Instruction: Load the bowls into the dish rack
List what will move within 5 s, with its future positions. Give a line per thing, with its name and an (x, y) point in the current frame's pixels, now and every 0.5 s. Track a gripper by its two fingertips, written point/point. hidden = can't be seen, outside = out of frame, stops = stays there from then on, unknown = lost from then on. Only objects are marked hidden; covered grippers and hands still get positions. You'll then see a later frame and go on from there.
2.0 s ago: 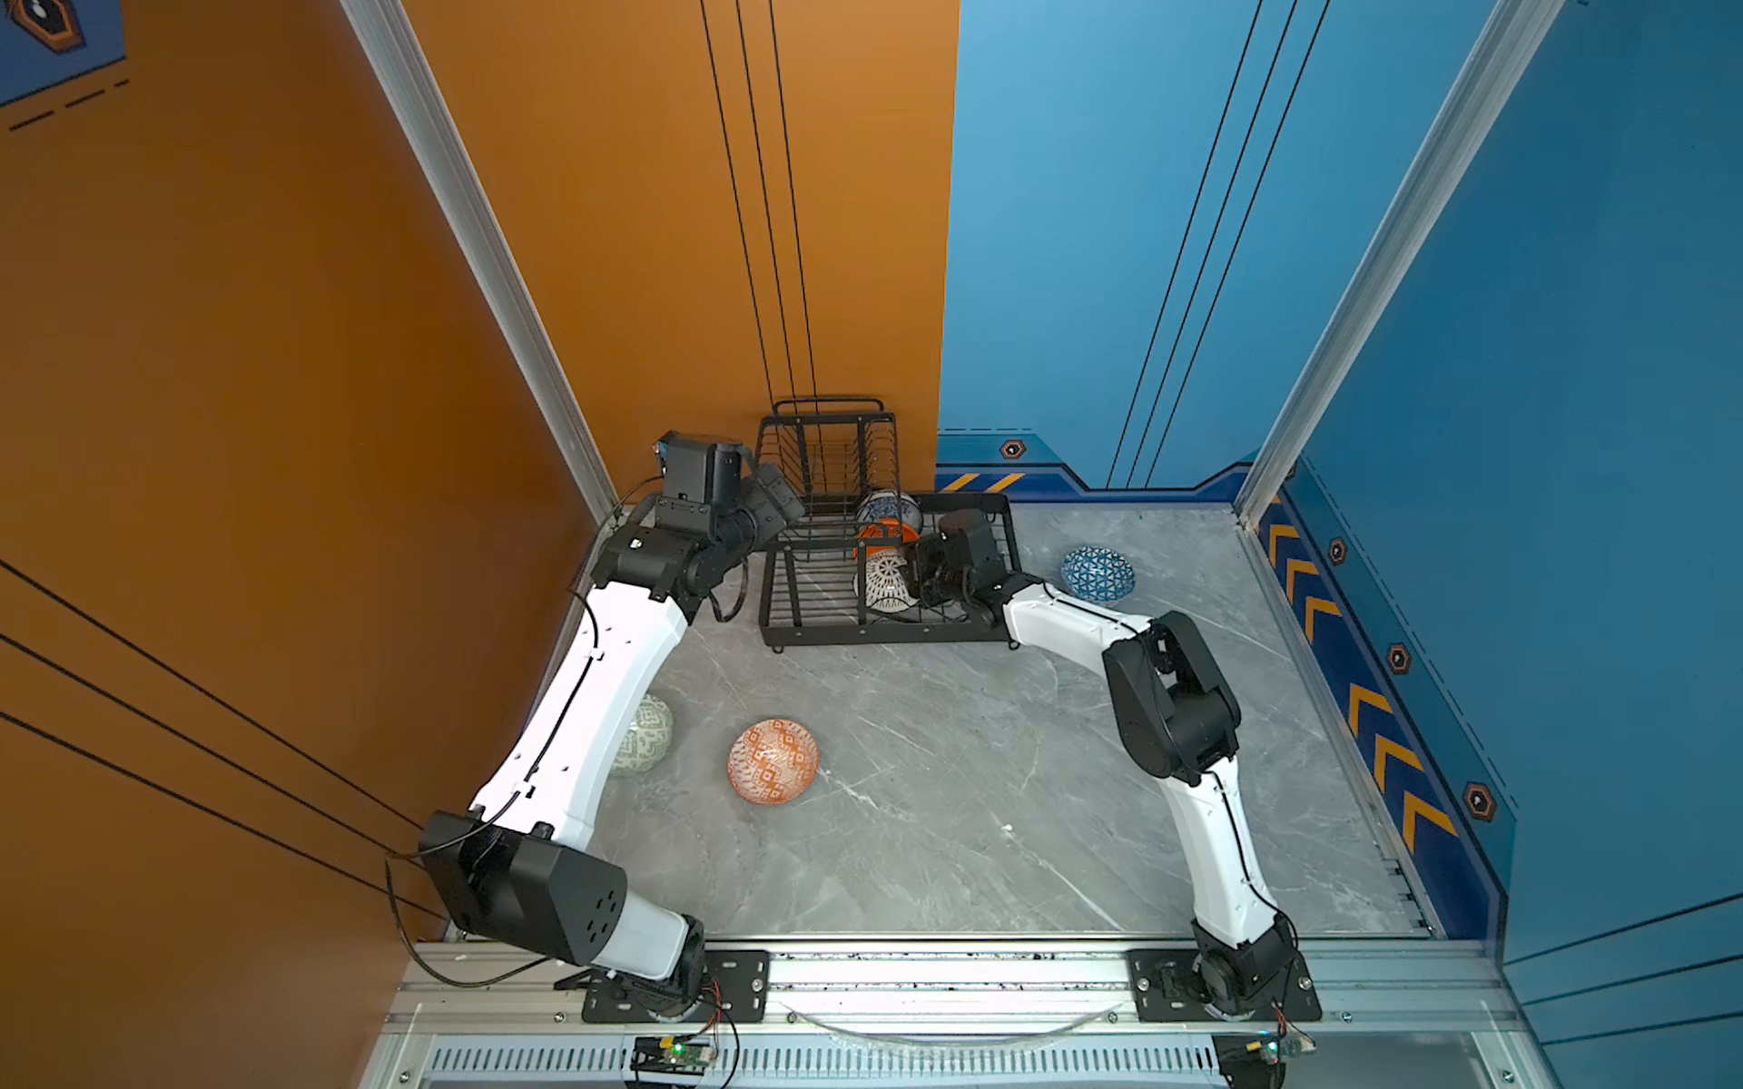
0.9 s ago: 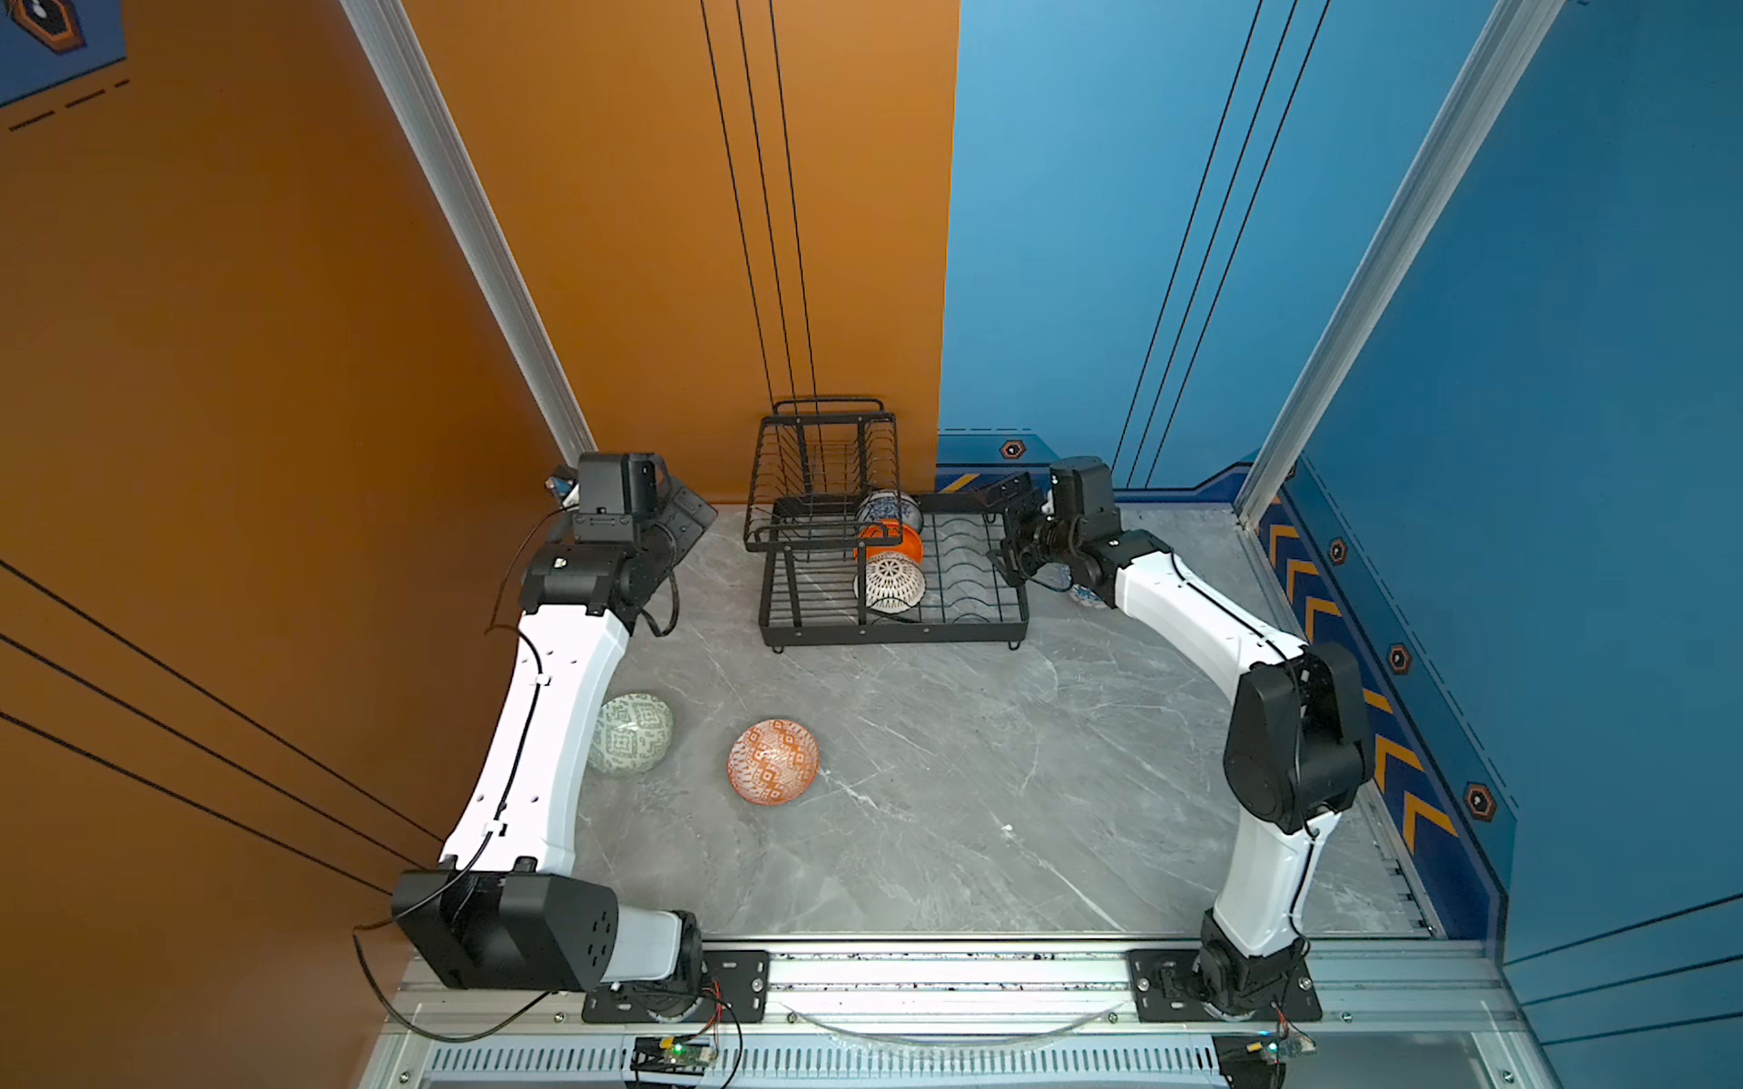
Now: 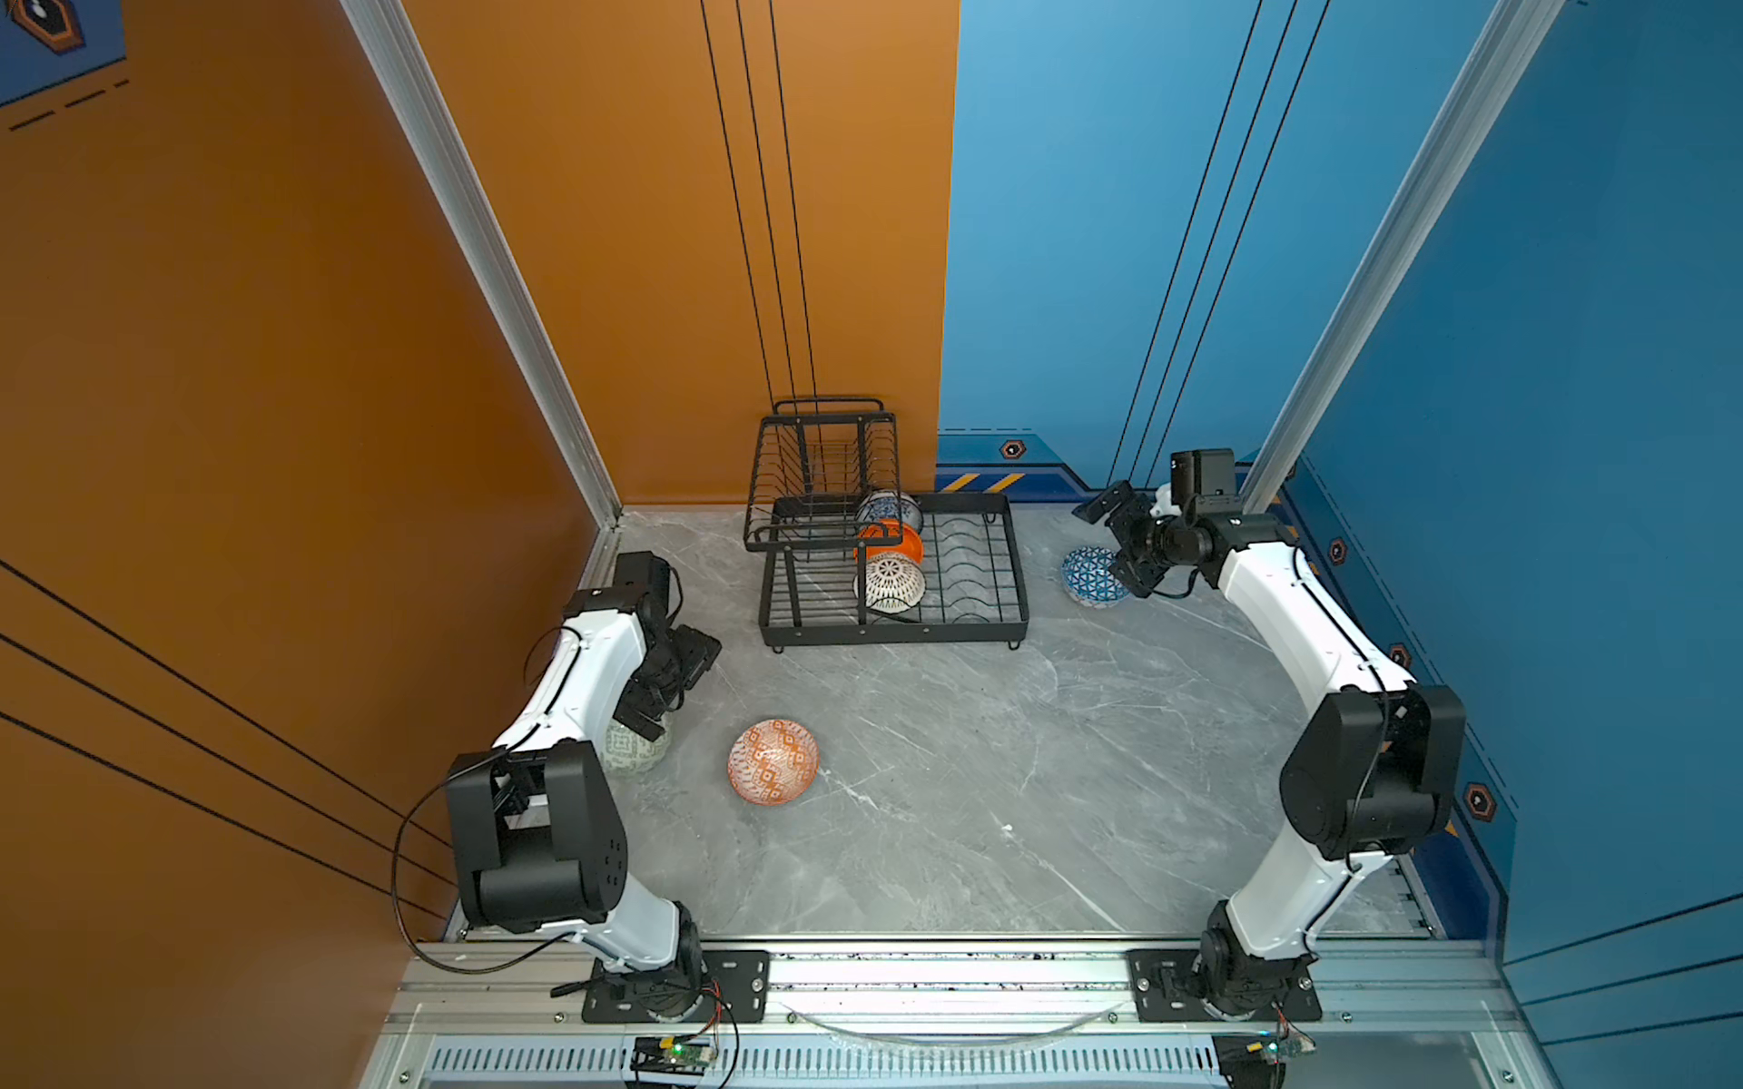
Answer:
pale green patterned bowl: (632, 732) (632, 732) (634, 737) (640, 731) (648, 714) (750, 657) (800, 669) (890, 672) (932, 679) (948, 683) (952, 683)
robot's left gripper: (662, 729)/(704, 670) (661, 739)/(699, 695) (669, 740)/(696, 716) (679, 734)/(688, 727) (685, 702)/(688, 700) (793, 632)/(796, 630) (842, 655)/(846, 654) (932, 683)/(935, 684) (978, 700)/(981, 702) (977, 699)/(996, 707) (966, 676)/(1008, 696)
robot's right gripper: (1075, 512)/(1107, 566) (1020, 500)/(1059, 544) (979, 507)/(1020, 543) (980, 506)/(1021, 542) (989, 502)/(1029, 541) (1027, 494)/(1062, 538) (1069, 498)/(1102, 546) (1106, 514)/(1136, 566) (1133, 513)/(1158, 570) stops

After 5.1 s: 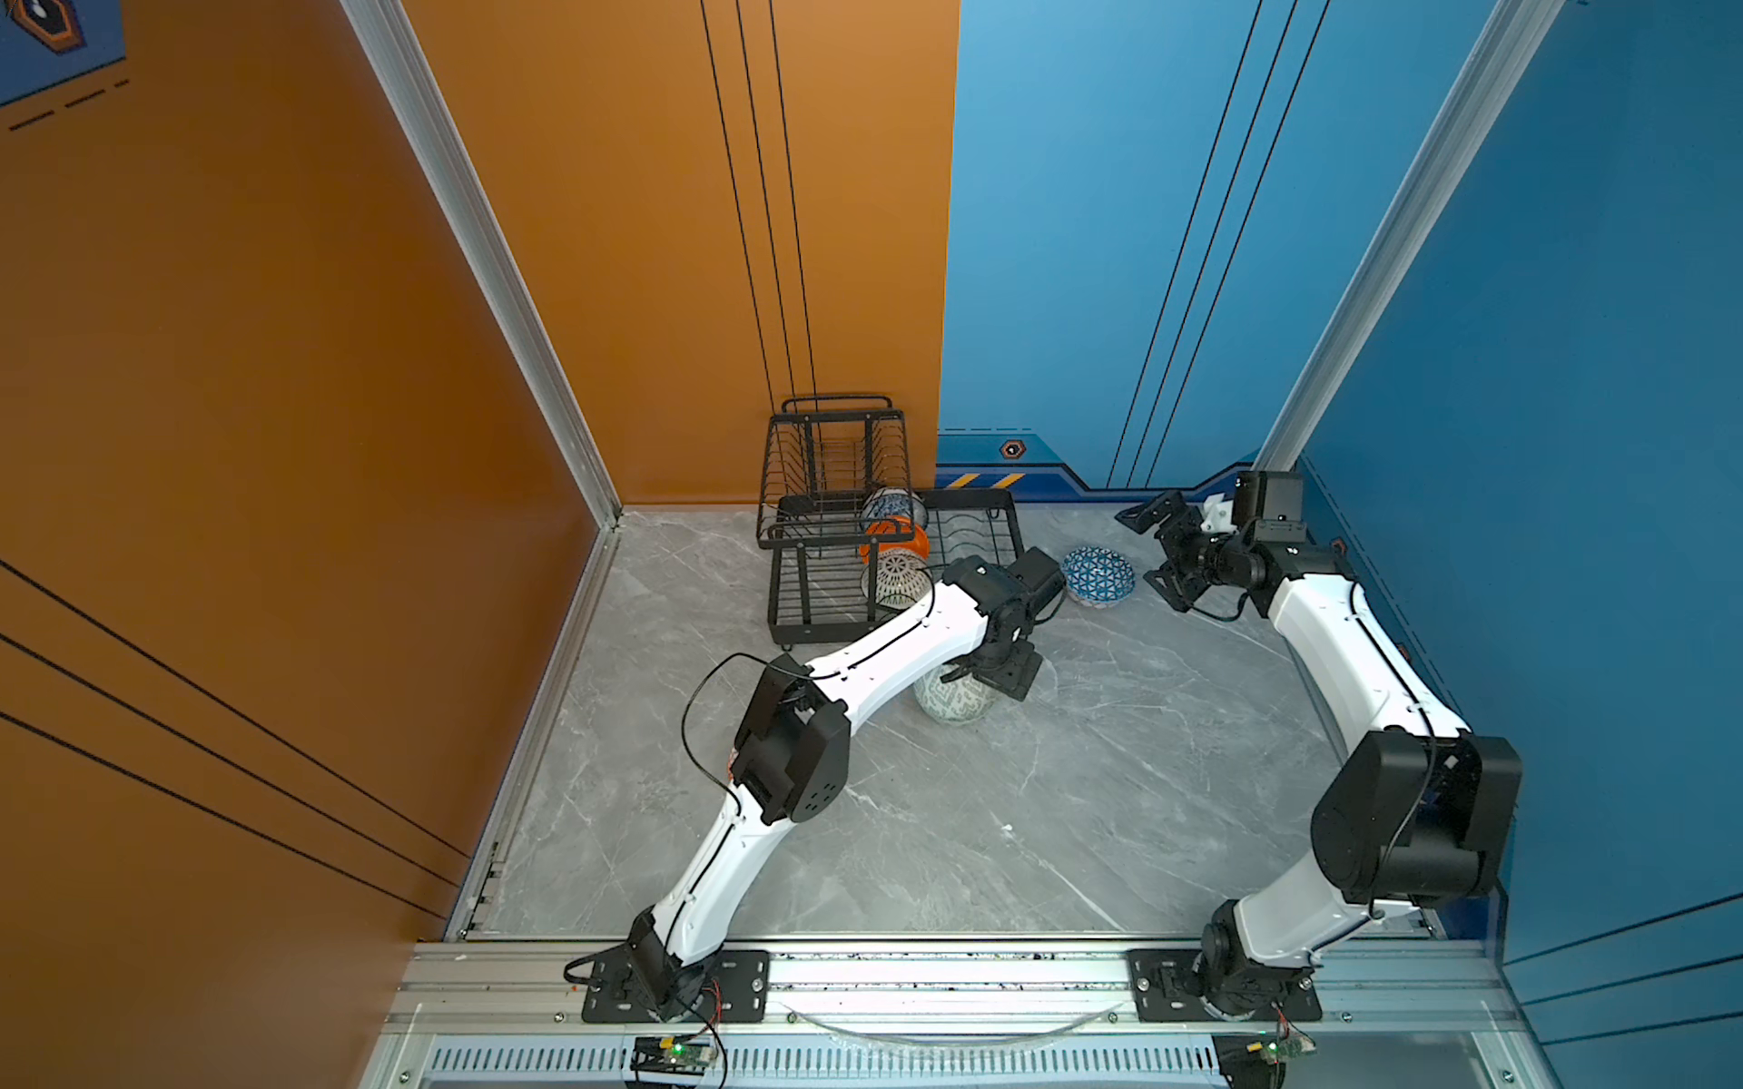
pale green patterned bowl: (953, 683) (953, 683) (953, 683) (953, 683) (953, 683) (954, 683) (958, 682) (970, 677) (982, 671) (987, 660) (995, 620)
robot's left gripper: (958, 660)/(1013, 685) (927, 587)/(995, 610) (856, 586)/(927, 604) (815, 623)/(886, 636) (796, 626)/(868, 639) (793, 628)/(865, 641) (792, 628)/(865, 640) (796, 631)/(868, 643) (805, 618)/(876, 629) (814, 601)/(885, 612) (828, 586)/(898, 596)
robot's right gripper: (1118, 517)/(1144, 573) (1083, 533)/(1116, 587) (984, 589)/(1033, 633) (910, 632)/(967, 664) (904, 664)/(949, 683) (910, 669)/(943, 684) (918, 668)/(944, 679) (928, 668)/(940, 673) (943, 658)/(950, 661) (956, 641)/(959, 643) (970, 586)/(972, 588)

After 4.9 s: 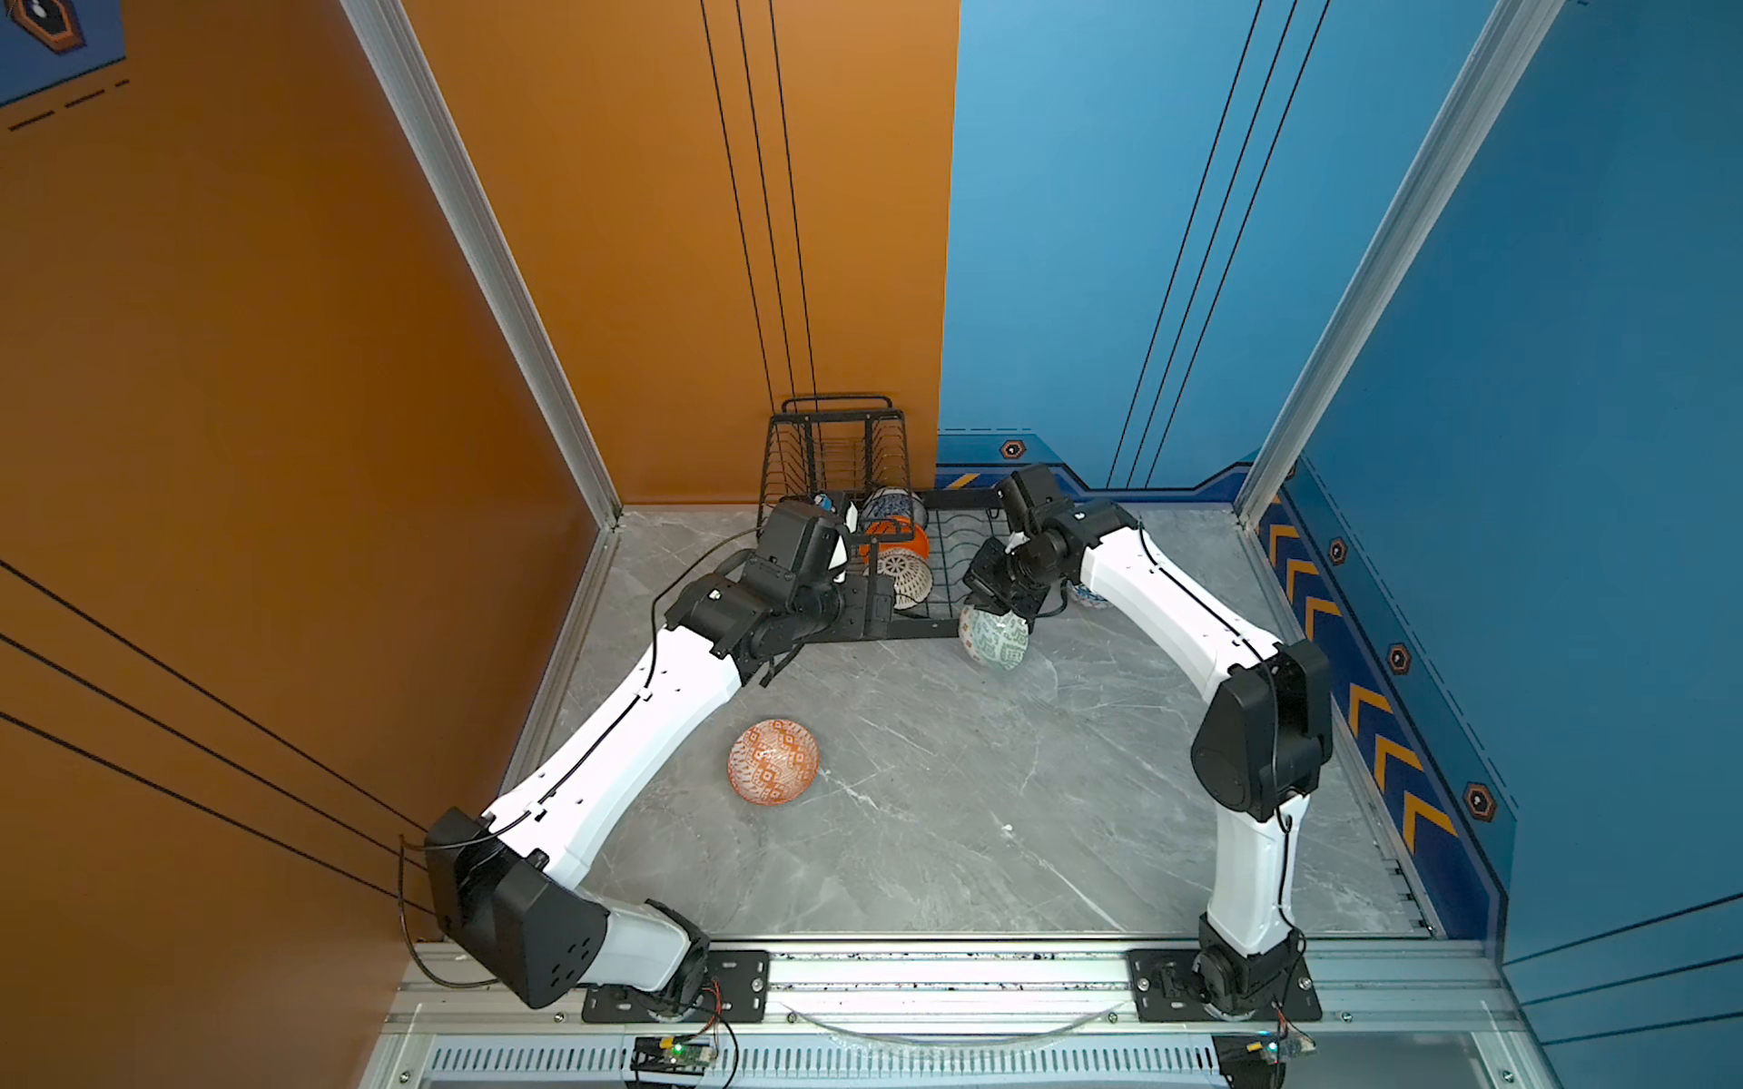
pale green patterned bowl: (994, 634) (999, 561) (989, 517) (975, 506) (961, 499) stops
robot's left gripper: (824, 589)/(895, 599) (851, 564)/(922, 575) (869, 554)/(939, 566) (872, 550)/(942, 561) (874, 547)/(941, 559) (867, 544)/(934, 556) (860, 543)/(926, 554) (846, 546)/(912, 555) stops
robot's right gripper: (968, 602)/(970, 604) (985, 527)/(986, 530) (990, 485)/(991, 487) (981, 478)/(981, 480) (964, 467)/(964, 468) (962, 476)/(962, 478) stops

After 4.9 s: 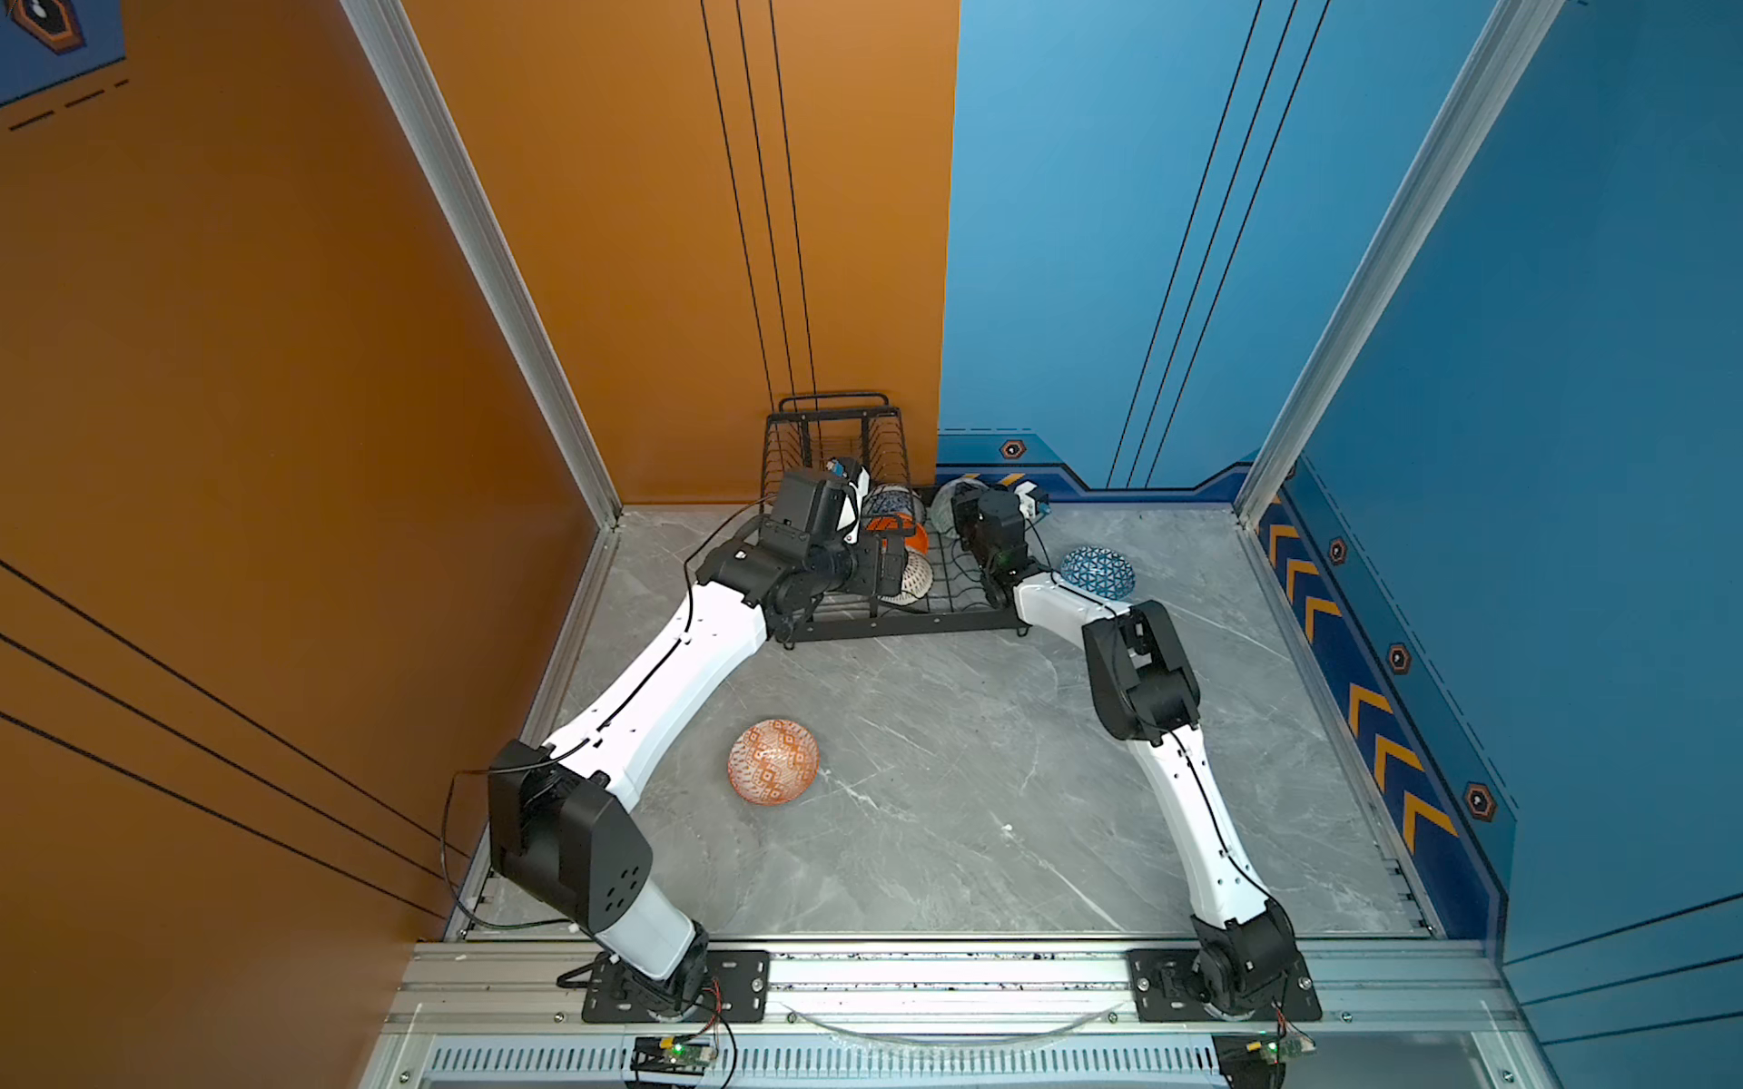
robot's left gripper: (839, 551)/(906, 559) (850, 545)/(917, 554) (860, 536)/(928, 545) (880, 525)/(949, 533) (898, 531)/(966, 540) (896, 539)/(964, 548) (895, 540)/(963, 549) (895, 540)/(963, 549) (891, 547)/(959, 556) stops
robot's right gripper: (960, 483)/(961, 489) (964, 480)/(965, 491) (979, 420)/(989, 452) (1035, 459)/(1072, 503) (997, 544)/(1038, 568) (1012, 575)/(1042, 589) (1024, 595)/(1034, 599) (1027, 599)/(1032, 601) (1022, 617)/(1026, 618) (1020, 617)/(1031, 620) (1014, 601)/(1044, 612)

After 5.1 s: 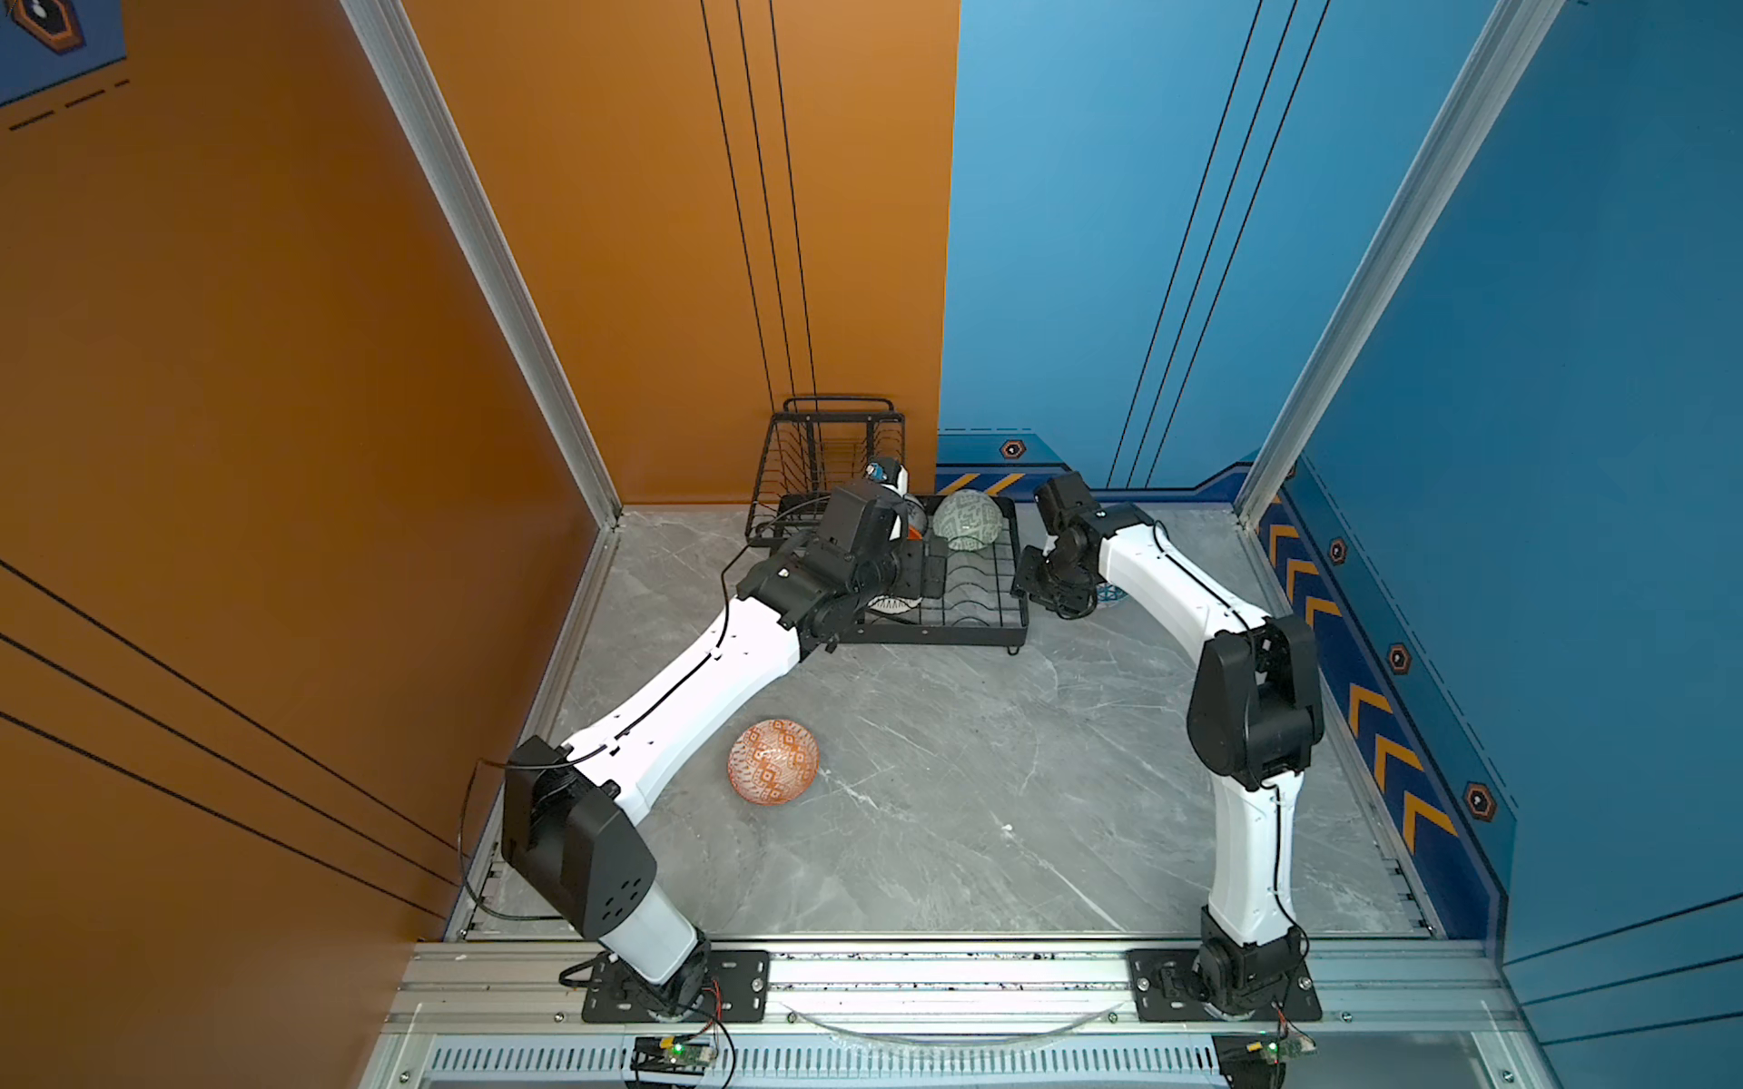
orange and white patterned bowl: (773, 760) (773, 760) (773, 760) (773, 760) (773, 760) (776, 760) (778, 757) (788, 710) (820, 601) (875, 510) (927, 456)
robot's left gripper: (876, 545)/(946, 553) (808, 584)/(877, 575) (730, 673)/(789, 632) (714, 748)/(763, 692) (728, 794)/(767, 744) (735, 801)/(759, 773) (746, 803)/(757, 791) (754, 765)/(757, 762) (788, 647)/(790, 645) (829, 505)/(832, 504) (887, 443)/(891, 442)
robot's right gripper: (1013, 593)/(1045, 605) (970, 623)/(1021, 637) (961, 616)/(1024, 634) (968, 608)/(1035, 624) (957, 613)/(1025, 624) (965, 611)/(1033, 624) (972, 610)/(1039, 625) (984, 605)/(1050, 623) (1016, 544)/(1080, 571) (1040, 422)/(1092, 471) (1026, 369)/(1053, 436)

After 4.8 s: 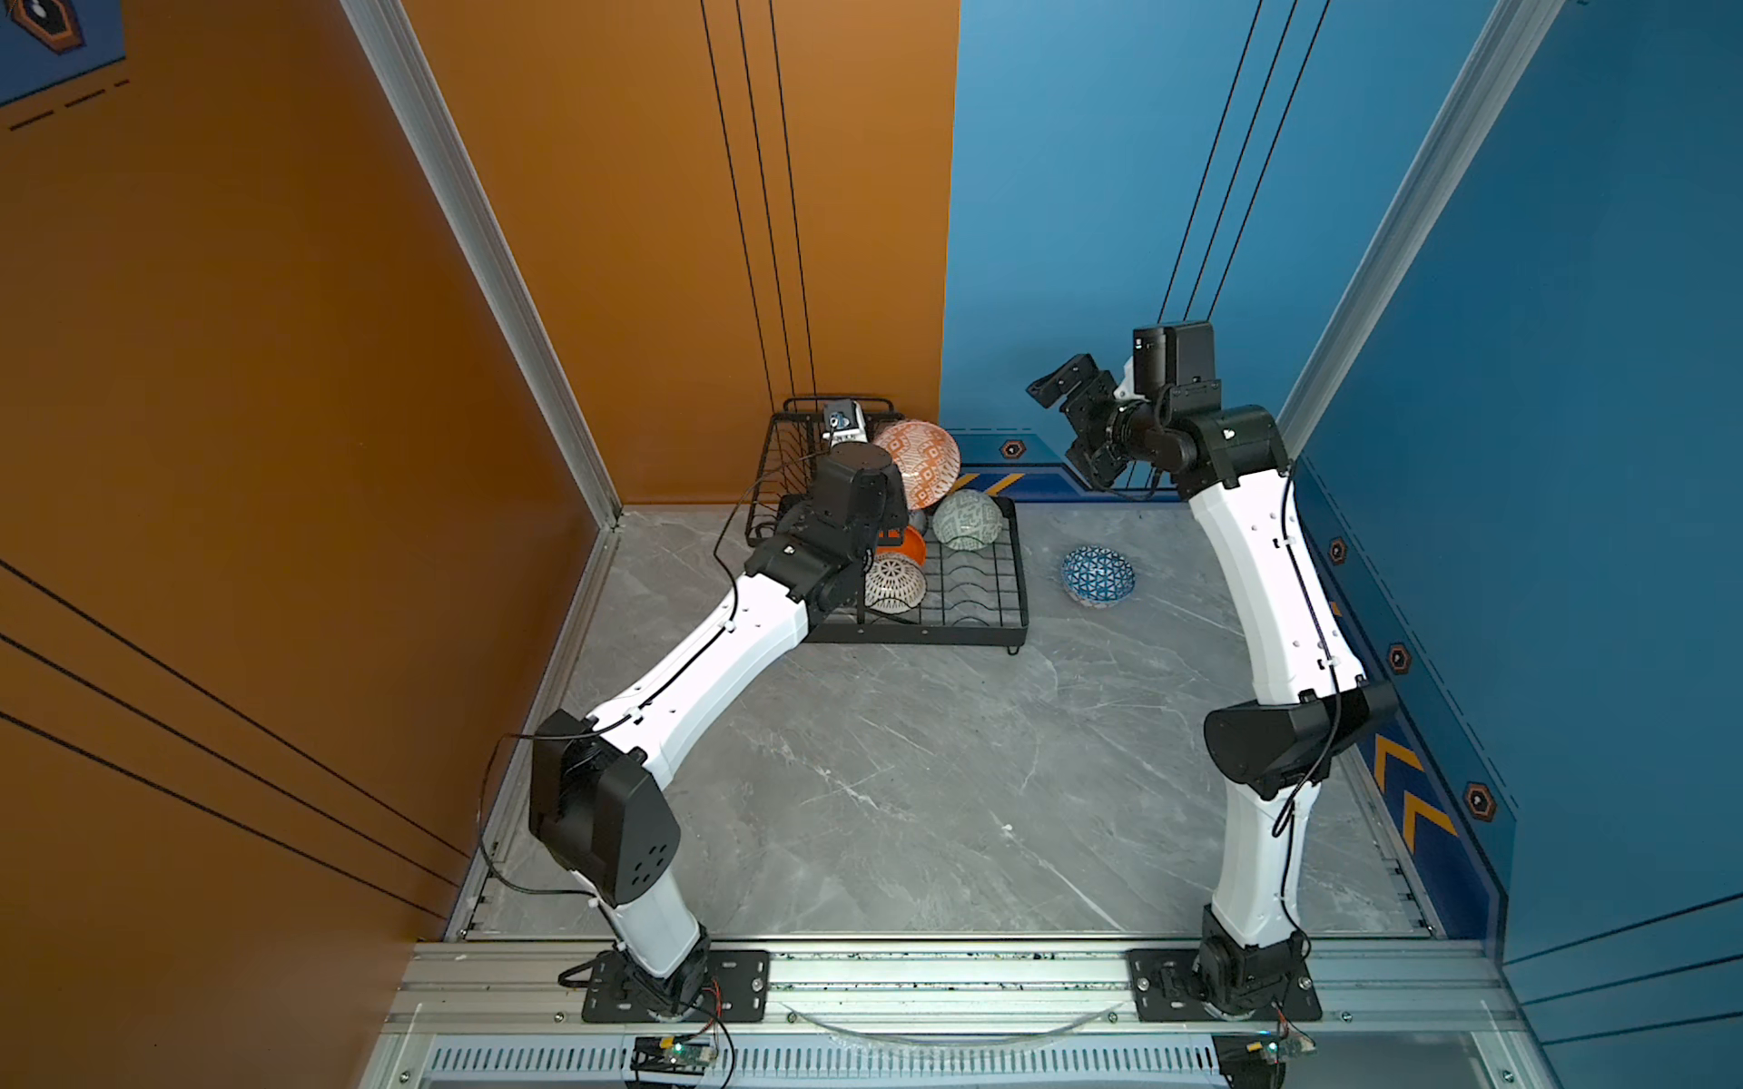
orange and white patterned bowl: (912, 463) (949, 447) (987, 431) (999, 424) (1005, 421) (1012, 419) (1019, 421) (1015, 471) (990, 509) (970, 519) (971, 532)
robot's left gripper: (870, 468)/(873, 467) (926, 425)/(930, 424) (948, 432)/(952, 432) (958, 427)/(962, 427) (960, 426)/(964, 426) (977, 422)/(981, 422) (941, 430)/(1003, 430) (867, 432)/(945, 424) (842, 467)/(911, 449) (840, 501)/(903, 480) (833, 505)/(895, 483)
robot's right gripper: (1031, 389)/(1067, 450) (1017, 347)/(1032, 420) (1007, 365)/(1014, 421) (1003, 377)/(1005, 404) (997, 380)/(997, 388) (1010, 377)/(1010, 381) (1018, 369)/(1019, 373) (1011, 446)/(1012, 449) (993, 476)/(994, 479) (963, 497)/(964, 500) (962, 506)/(963, 508)

